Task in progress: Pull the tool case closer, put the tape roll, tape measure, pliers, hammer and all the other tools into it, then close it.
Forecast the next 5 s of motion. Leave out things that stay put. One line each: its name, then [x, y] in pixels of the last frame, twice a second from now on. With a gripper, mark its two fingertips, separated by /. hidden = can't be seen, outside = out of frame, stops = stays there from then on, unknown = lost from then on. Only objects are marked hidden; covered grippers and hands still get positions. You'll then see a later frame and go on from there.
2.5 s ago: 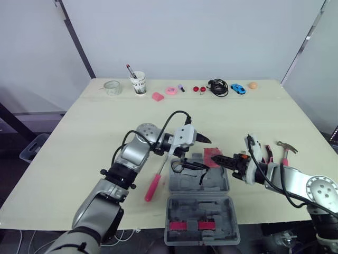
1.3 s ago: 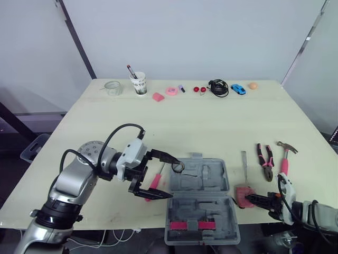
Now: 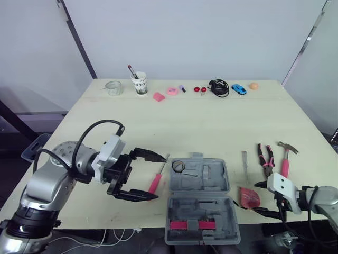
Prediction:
pink tape measure: [249, 198] [249, 198] [248, 197] [250, 189] [252, 176] [228, 169] [215, 167] [216, 168] [215, 170] [214, 168] [214, 167]
left gripper: [167, 161]/[159, 197] [167, 163]/[159, 198] [167, 164]/[158, 199] [164, 160]/[158, 194] [160, 154]/[157, 187] [155, 151]/[154, 182] [151, 151]/[152, 180] [149, 151]/[150, 179] [149, 152]/[150, 181] stops
right gripper: [251, 209]/[254, 185] [245, 210]/[249, 188] [243, 208]/[246, 189] [245, 198]/[248, 180] [248, 186]/[250, 166] [226, 178]/[227, 162] [213, 176]/[214, 162] [214, 177]/[214, 163] [213, 179]/[213, 164] [215, 176]/[215, 162] [215, 174]/[215, 161]

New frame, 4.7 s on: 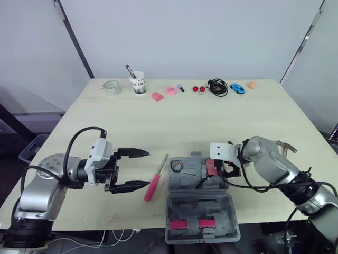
left gripper: [151, 154]/[150, 183] [151, 153]/[151, 182] [152, 153]/[151, 182] [153, 152]/[152, 181] [148, 148]/[152, 173] [143, 143]/[152, 165] [115, 165]/[129, 180] [105, 173]/[120, 186] [119, 159]/[132, 177] [138, 149]/[146, 171] [159, 145]/[160, 173]
right gripper: [216, 175]/[216, 161] [214, 173]/[215, 161] [212, 171]/[214, 161] [211, 168]/[213, 161] [215, 164]/[218, 157] [220, 159]/[223, 152] [263, 179]/[277, 172] [286, 186]/[306, 180] [278, 174]/[299, 169] [269, 168]/[289, 163] [259, 168]/[276, 165]

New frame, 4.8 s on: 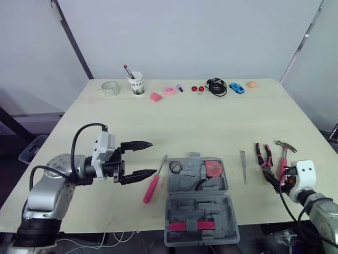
pink and black pliers: [266, 162] [266, 162] [260, 159] [239, 159] [217, 160] [198, 165] [193, 179] stops
left gripper: [153, 144]/[157, 170] [167, 146]/[166, 176] [168, 146]/[167, 176] [162, 145]/[160, 175] [155, 144]/[153, 174] [146, 146]/[143, 175] [135, 154]/[131, 183] [134, 156]/[131, 184] [136, 155]/[133, 184] [139, 155]/[136, 183] [141, 154]/[138, 183]
right gripper: [262, 169]/[279, 166] [255, 167]/[271, 165] [261, 168]/[266, 166] [244, 168]/[248, 163] [226, 169]/[229, 160] [210, 173]/[211, 163] [201, 183]/[201, 176] [201, 183]/[201, 176] [200, 185]/[200, 177] [196, 182]/[196, 175] [193, 177]/[192, 174]

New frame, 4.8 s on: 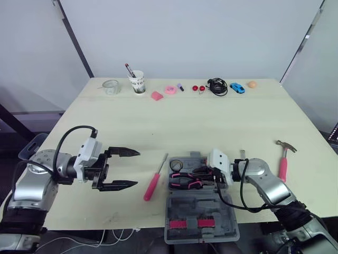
left gripper: [140, 154]/[138, 183] [142, 154]/[139, 183] [142, 155]/[141, 183] [139, 156]/[141, 182] [120, 162]/[131, 180] [101, 179]/[117, 193] [103, 182]/[118, 197] [130, 174]/[140, 195] [155, 179]/[158, 192] [167, 188]/[167, 192] [171, 191]/[171, 193]
right gripper: [193, 175]/[192, 171] [193, 181]/[193, 179] [196, 174]/[196, 172] [207, 170]/[210, 167] [251, 178]/[266, 169] [282, 196]/[302, 187] [283, 200]/[302, 190] [260, 193]/[273, 177] [244, 192]/[249, 183] [239, 191]/[240, 188] [235, 191]/[236, 189]

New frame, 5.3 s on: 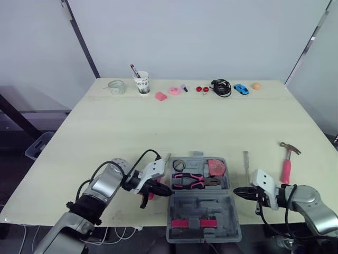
pink tape measure: [216, 168] [216, 168] [217, 167] [217, 165] [215, 160] [214, 155] [213, 152] [212, 152] [210, 151] stops
pink and black pliers: [196, 182] [196, 182] [196, 181] [196, 178] [195, 172] [194, 166] [193, 163] [193, 163] [191, 163] stops
grey tool case: [203, 200] [203, 200] [203, 199] [203, 196] [201, 189] [200, 182] [199, 179] stops
black tape roll: [179, 166] [179, 166] [179, 165] [179, 162] [179, 157] [179, 152] [178, 150] [177, 150] [175, 150] stops
left gripper: [173, 192]/[173, 194] [173, 192]/[173, 194] [175, 191]/[174, 193] [175, 188]/[174, 190] [175, 181]/[173, 183] [174, 174]/[173, 176] [174, 172]/[172, 174] stops
right gripper: [233, 192]/[233, 190] [232, 192]/[232, 190] [229, 192]/[229, 190] [227, 190]/[226, 188] [225, 183]/[224, 182] [223, 177]/[223, 176] [222, 174]/[221, 173] [221, 173]/[221, 172] [219, 172]/[219, 170] stops

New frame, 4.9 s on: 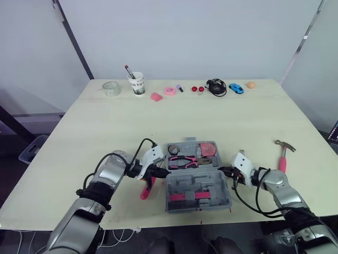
pink tape measure: [208, 149] [209, 150] [209, 150] [210, 151] [211, 151] [212, 150] [213, 151] stops
black tape roll: [174, 150] [174, 150] [175, 150] [176, 150] [177, 148] [178, 147] [179, 147] stops
left gripper: [171, 172]/[170, 174] [171, 172]/[170, 174] [171, 172]/[170, 174] [171, 171]/[170, 174] [171, 169]/[170, 171] [170, 167]/[169, 168] [156, 165]/[156, 166] [126, 171]/[133, 176] [99, 186]/[116, 197] [103, 188]/[120, 200] [124, 170]/[137, 190]
right gripper: [218, 170]/[218, 168] [218, 171]/[218, 169] [218, 171]/[218, 170] [220, 171]/[220, 170] [224, 169]/[224, 167] [228, 167]/[228, 165] [247, 166]/[247, 165] [276, 179]/[285, 175] [299, 200]/[322, 193] [296, 196]/[318, 190] [269, 174]/[289, 168]

